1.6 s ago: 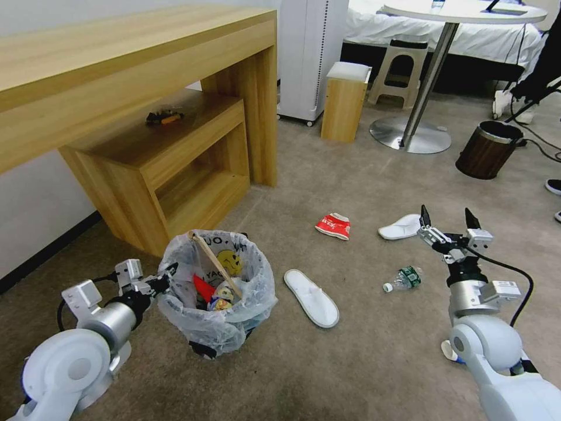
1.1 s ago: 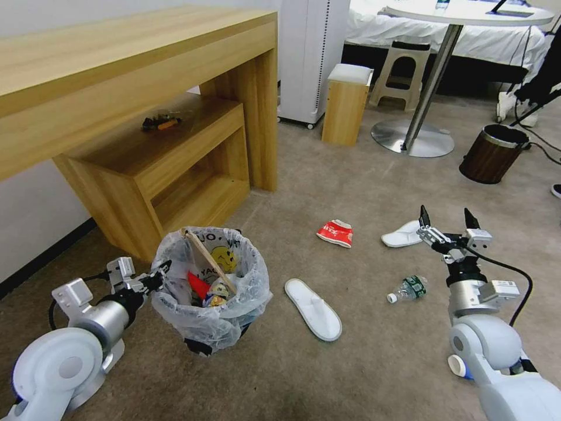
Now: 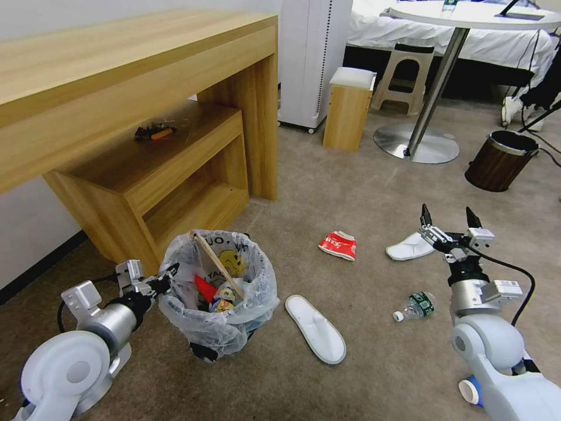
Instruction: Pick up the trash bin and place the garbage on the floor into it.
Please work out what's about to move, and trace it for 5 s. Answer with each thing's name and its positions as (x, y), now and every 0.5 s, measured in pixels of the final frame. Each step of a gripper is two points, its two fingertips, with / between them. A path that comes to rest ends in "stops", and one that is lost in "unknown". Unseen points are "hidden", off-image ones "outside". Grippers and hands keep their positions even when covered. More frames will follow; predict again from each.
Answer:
white slipper: (316, 330) (316, 330) (316, 330) (316, 330) (316, 330) (316, 330) (316, 330) (317, 329) (319, 328) (324, 328) (329, 325)
robot's right gripper: (468, 209)/(424, 206) (423, 221)/(385, 227) (368, 247)/(340, 263) (349, 280)/(331, 305) (345, 304)/(327, 328) (340, 315)/(323, 339) (332, 318)/(315, 341) (322, 324)/(307, 343) (324, 328)/(314, 339) (330, 328)/(326, 332) (336, 323)/(336, 323)

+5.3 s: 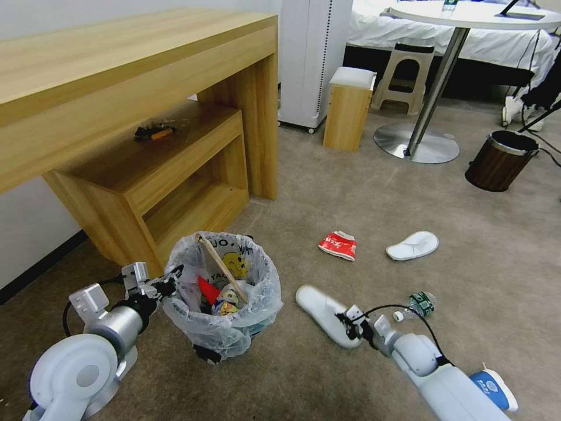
trash bin with plastic liner: (223, 296) (224, 299) (231, 305) (251, 310) (262, 306) (259, 301) (259, 303) (259, 302) (254, 301) (241, 296) (234, 295)
white slipper: (329, 317) (323, 255) (295, 203) (271, 185) (245, 204) (245, 238) (246, 244) (249, 271) (246, 280) (233, 277) (225, 275)
robot's left gripper: (181, 269)/(182, 268) (183, 271)/(184, 271) (193, 277)/(194, 277) (216, 283)/(217, 283) (226, 274)/(227, 274) (223, 268)/(224, 267) (222, 269)/(223, 269) (222, 270)/(223, 269) (217, 269)/(218, 269) (203, 267)/(204, 267) (196, 266)/(197, 265)
robot's right gripper: (336, 312)/(336, 312) (334, 258)/(334, 258) (314, 214)/(314, 214) (295, 196)/(294, 196) (275, 218)/(274, 219) (275, 248)/(275, 248) (274, 246)/(273, 252) (279, 234)/(270, 262) (321, 192)/(298, 219) (403, 164)/(368, 177) (440, 164)/(401, 174)

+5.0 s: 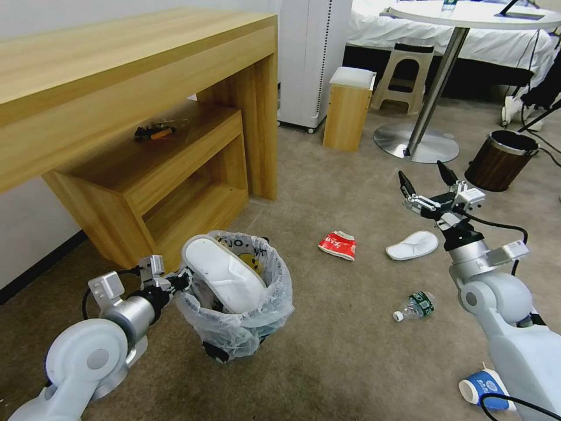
blue paper cup: (489, 390) (486, 389) (466, 370) (453, 360) stops
robot's right gripper: (440, 164)/(401, 174) (441, 164)/(402, 175) (439, 165)/(400, 176) (437, 167)/(398, 178) (435, 202)/(397, 216) (416, 246)/(387, 267) (418, 275)/(400, 304) (439, 301)/(434, 337) (459, 325)/(465, 365) (445, 338)/(454, 378) (442, 345)/(451, 383)

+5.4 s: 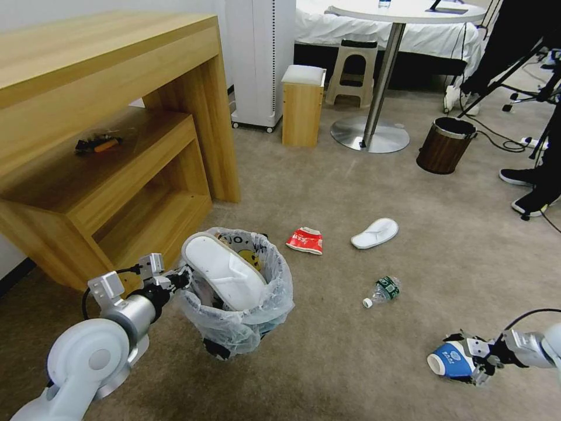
trash bin with plastic liner: (236, 292) (236, 292) (235, 292) (235, 291) (235, 291) (235, 290) (235, 290) (235, 291) (239, 296) (243, 300) (252, 302)
white slipper: (225, 273) (225, 273) (224, 273) (224, 272) (224, 271) (224, 271) (224, 271) (225, 272) (228, 277) (234, 282) (243, 284)
blue paper cup: (453, 360) (453, 360) (453, 361) (452, 362) (452, 364) (452, 366) (451, 364) (443, 341) (423, 292) (399, 249) (364, 211)
robot's left gripper: (196, 263)/(197, 263) (195, 263)/(196, 263) (195, 263)/(196, 263) (195, 262)/(196, 262) (195, 262)/(196, 261) (195, 262)/(196, 261) (195, 262)/(196, 261) (195, 262)/(196, 261) (197, 266)/(198, 266) (200, 272)/(201, 272) (214, 274)/(215, 274)
robot's right gripper: (447, 342)/(455, 379) (448, 339)/(453, 375) (446, 343)/(452, 379) (443, 346)/(449, 382) (446, 352)/(451, 383) (446, 360)/(449, 380) (447, 362)/(449, 373) (441, 341)/(441, 349) (421, 291)/(420, 298) (401, 236)/(398, 242) (367, 198)/(363, 204)

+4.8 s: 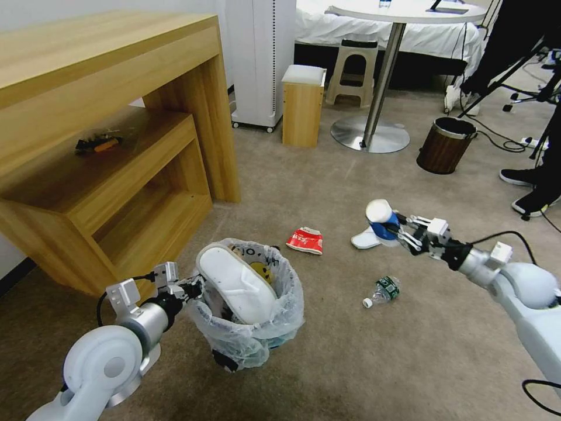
trash bin with plastic liner: (246, 303) (261, 300) (268, 297) (267, 291) (265, 288) (263, 287) (262, 287) (248, 283) (224, 275) (202, 274) (207, 275)
white slipper: (238, 285) (252, 282) (259, 278) (258, 272) (257, 269) (255, 269) (254, 270) (240, 265) (214, 256) (192, 255) (197, 256)
blue paper cup: (384, 223) (334, 194) (291, 186) (270, 211) (267, 232) (265, 256) (264, 297) (251, 293) (228, 283) (208, 280) (212, 281)
robot's left gripper: (210, 273)/(211, 273) (225, 272)/(225, 272) (232, 267)/(233, 267) (230, 262)/(231, 262) (228, 258)/(229, 257) (227, 258)/(228, 258) (225, 258)/(226, 258) (210, 256)/(211, 256) (182, 249)/(183, 249) (156, 252)/(157, 251) (164, 252)/(165, 252)
robot's right gripper: (379, 211)/(375, 216) (337, 177)/(333, 182) (291, 173)/(287, 179) (270, 200)/(267, 207) (269, 223)/(267, 231) (275, 214)/(267, 244) (283, 201)/(271, 242) (341, 169)/(313, 189) (395, 176)/(361, 186) (417, 182)/(381, 189) (423, 184)/(387, 189)

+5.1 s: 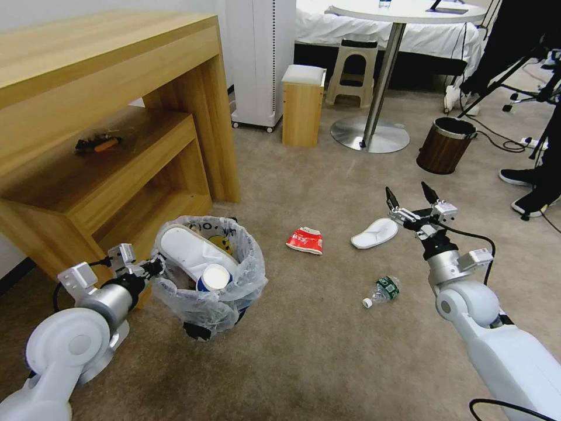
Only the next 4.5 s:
trash bin with plastic liner: (209, 275) (214, 273) (218, 272) (219, 274) (218, 274) (220, 276) (229, 282) (234, 284) stops
white slipper: (199, 256) (205, 253) (209, 252) (209, 254) (208, 254) (211, 256) (220, 262) (224, 265) stops
blue paper cup: (214, 282) (219, 279) (222, 279) (222, 281) (222, 282) (225, 284) (234, 291) (238, 293) stops
robot's left gripper: (167, 252)/(168, 251) (176, 248)/(177, 247) (177, 249)/(178, 248) (177, 249)/(178, 249) (176, 250)/(177, 250) (181, 250)/(182, 250) (187, 255)/(188, 255) (193, 257)/(194, 257) stops
robot's right gripper: (423, 184)/(387, 189) (422, 184)/(387, 189) (422, 184)/(387, 189) (423, 182)/(387, 188) (423, 183)/(387, 189) (417, 216)/(384, 232) (398, 241)/(382, 272) (402, 273)/(398, 309) (414, 307)/(420, 344) (411, 331)/(423, 369)

